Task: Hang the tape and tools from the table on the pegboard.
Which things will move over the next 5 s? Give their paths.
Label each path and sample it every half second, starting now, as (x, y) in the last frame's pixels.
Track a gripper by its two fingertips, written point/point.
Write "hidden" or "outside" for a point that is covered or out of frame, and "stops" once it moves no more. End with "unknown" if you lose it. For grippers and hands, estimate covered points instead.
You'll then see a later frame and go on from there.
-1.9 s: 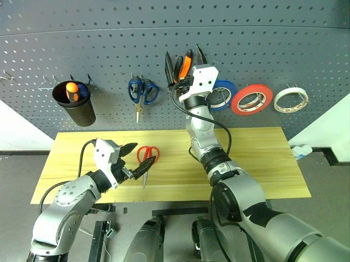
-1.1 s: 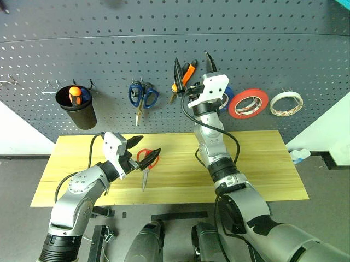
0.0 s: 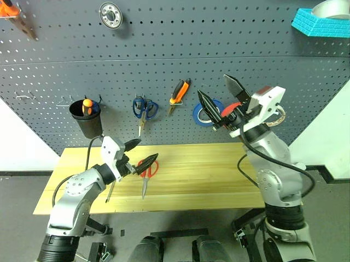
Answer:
red-handled screwdriver: (115, 177) (117, 177) (118, 177) (118, 178) (119, 177) (118, 178) (117, 180) (116, 183) stops
left gripper: (142, 139)/(159, 153) (134, 139)/(150, 154) (133, 150)/(150, 162) (137, 161)/(155, 169) (138, 170)/(157, 174) (137, 179)/(156, 182) (137, 182)/(156, 185) (137, 186)/(155, 187) (140, 187)/(151, 188) (143, 188)/(147, 189) (142, 187)/(145, 188)
right gripper: (198, 90)/(224, 75) (215, 136)/(226, 113) (232, 163)/(237, 135) (241, 161)/(246, 131) (239, 161)/(244, 130) (238, 161)/(244, 130) (239, 160)/(245, 130) (237, 161)/(244, 130) (238, 162)/(246, 132) (240, 161)/(248, 131) (240, 160)/(249, 130)

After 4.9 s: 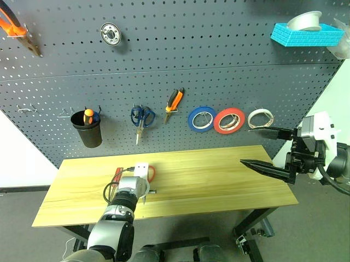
red-handled scissors: (145, 179) (144, 177) (148, 174) (151, 171) (156, 164) (164, 141) (143, 126) (134, 121) (135, 120) (146, 124) (148, 124)
left gripper: (143, 188)/(146, 188) (139, 186)/(143, 187) (142, 182)/(145, 183) (145, 178)/(148, 180) (149, 170)/(152, 172) (155, 149)/(158, 150) (134, 136)/(137, 137) (126, 132)/(129, 133) (128, 130)/(131, 131) (139, 136)/(142, 137) (140, 136)/(144, 137)
right gripper: (240, 160)/(248, 130) (241, 158)/(250, 129) (242, 158)/(250, 128) (243, 157)/(250, 127) (242, 156)/(250, 127) (243, 153)/(251, 126) (253, 144)/(261, 115) (264, 132)/(271, 100) (265, 128)/(272, 97) (263, 128)/(271, 98) (261, 131)/(270, 100)

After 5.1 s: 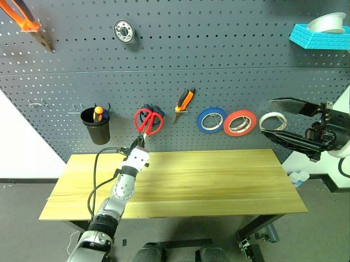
red-handled scissors: (148, 124) (149, 122) (150, 122) (148, 123) (148, 123) (149, 122) (149, 122) (146, 123) (143, 123) (140, 123) (135, 124)
red-handled screwdriver: hidden (121, 182) (121, 182) (120, 183) hidden (121, 182) (121, 182) (118, 183) (115, 184) (114, 185) (112, 187)
left gripper: (140, 135)/(143, 136) (142, 134)/(146, 135) (143, 135)/(149, 137) (136, 148)/(148, 155) (120, 162)/(135, 169) (107, 171)/(125, 177) (104, 176)/(122, 180) (104, 176)/(122, 179) (103, 178)/(121, 181) (103, 182)/(121, 184) (104, 184)/(120, 186)
right gripper: (261, 131)/(269, 101) (260, 130)/(269, 101) (260, 131)/(268, 101) (259, 132)/(267, 102) (256, 134)/(265, 106) (254, 139)/(263, 112) (254, 142)/(263, 115) (256, 143)/(266, 116) (260, 145)/(268, 119) (262, 147)/(270, 120) (265, 148)/(273, 121)

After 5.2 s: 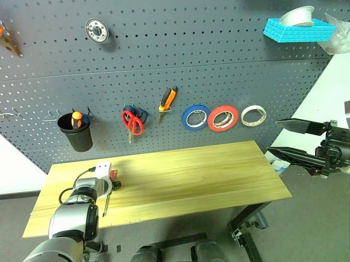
red-handled scissors: (132, 125) (135, 125) (134, 125) (135, 124) (140, 123) (144, 123) (143, 123) (144, 123) (146, 122) (146, 122) (142, 123)
red-handled screwdriver: (110, 188) (113, 188) (121, 186) (129, 180) (141, 164) (148, 129) (129, 90) (103, 71) (84, 61) (75, 68) (78, 79)
left gripper: (105, 184)/(119, 186) (111, 186)/(114, 186) (121, 182)/(124, 184) (131, 177)/(134, 179) (142, 162)/(145, 165) (148, 126)/(152, 133) (126, 89)/(134, 95) (100, 71)/(110, 75) (80, 61)/(92, 65) (71, 69)/(83, 72) (76, 80)/(86, 82)
right gripper: (267, 148)/(275, 122) (267, 147)/(275, 121) (267, 144)/(275, 118) (264, 140)/(273, 114) (259, 134)/(269, 108) (257, 131)/(267, 105) (271, 108)/(279, 80) (287, 89)/(293, 60) (287, 90)/(292, 63) (283, 96)/(288, 70) (287, 101)/(293, 77)

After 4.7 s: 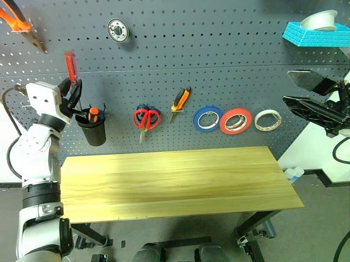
red-handled scissors: (146, 122) (139, 123) (134, 124) (136, 124) (136, 124) (136, 124) (137, 124) (139, 124) (143, 123) (145, 123) (148, 123)
red-handled screwdriver: (74, 75) (81, 82) (80, 92) (77, 75) (76, 86) (70, 102) (75, 106) (82, 111) (89, 112) (92, 112) (96, 112)
left gripper: (71, 77)/(81, 80) (79, 82)/(89, 84) (77, 93)/(86, 94) (74, 75)/(84, 77) (72, 86)/(82, 87) (66, 104)/(75, 105) (70, 98)/(85, 103) (76, 90)/(97, 100) (82, 97)/(105, 112) (101, 142)/(119, 154) (117, 183)/(130, 192)
right gripper: (282, 98)/(288, 72) (291, 103)/(296, 80) (289, 107)/(294, 84) (285, 108)/(290, 86) (284, 109)/(290, 86) (281, 111)/(287, 90) (278, 112)/(285, 90) (276, 113)/(284, 90) (275, 127)/(283, 106) (262, 157)/(273, 142) (248, 186)/(262, 177)

